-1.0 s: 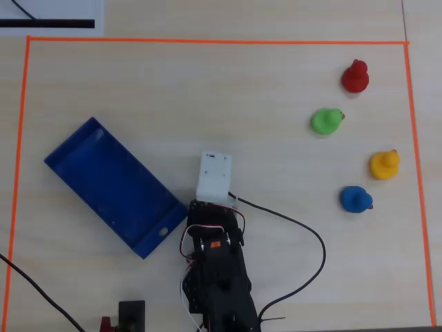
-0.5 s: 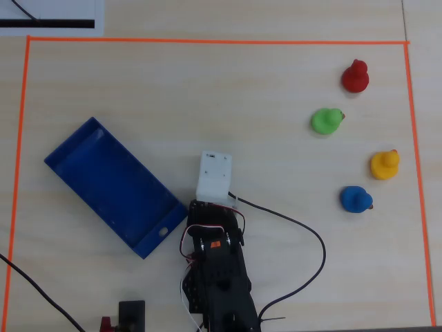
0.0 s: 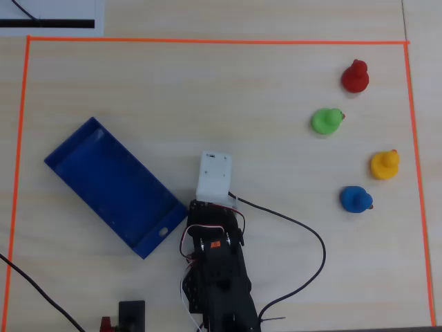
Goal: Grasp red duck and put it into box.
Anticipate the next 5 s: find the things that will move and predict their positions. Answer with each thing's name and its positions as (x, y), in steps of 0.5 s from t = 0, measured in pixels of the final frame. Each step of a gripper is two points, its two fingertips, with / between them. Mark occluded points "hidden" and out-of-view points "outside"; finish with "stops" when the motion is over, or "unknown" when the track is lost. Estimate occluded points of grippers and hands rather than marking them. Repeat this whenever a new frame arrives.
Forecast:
gripper: (207, 205)/(202, 204) (207, 205)/(202, 204) (209, 205)/(204, 204) (213, 205)/(212, 204) (250, 146)/(232, 138) (363, 50)/(330, 30) (373, 40)/(342, 26) (379, 57)/(352, 44) (373, 69)/(348, 57) (367, 77)/(352, 71) (357, 72)/(354, 71)

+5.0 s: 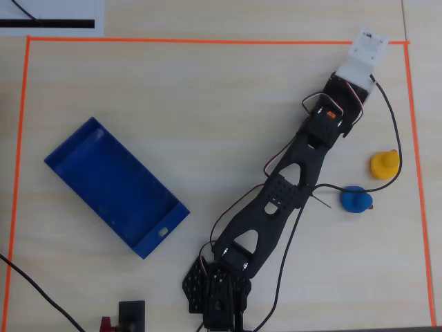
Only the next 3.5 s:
red rubber duck: hidden (362, 30) hidden hidden (113, 196) (110, 196) stops
gripper: (357, 72)/(354, 71) (358, 31)/(356, 27) (160, 122)/(156, 119) (125, 184)/(121, 183) (125, 196)/(106, 192) (160, 102)/(152, 98) (225, 77)/(225, 77) (226, 112)/(226, 112)

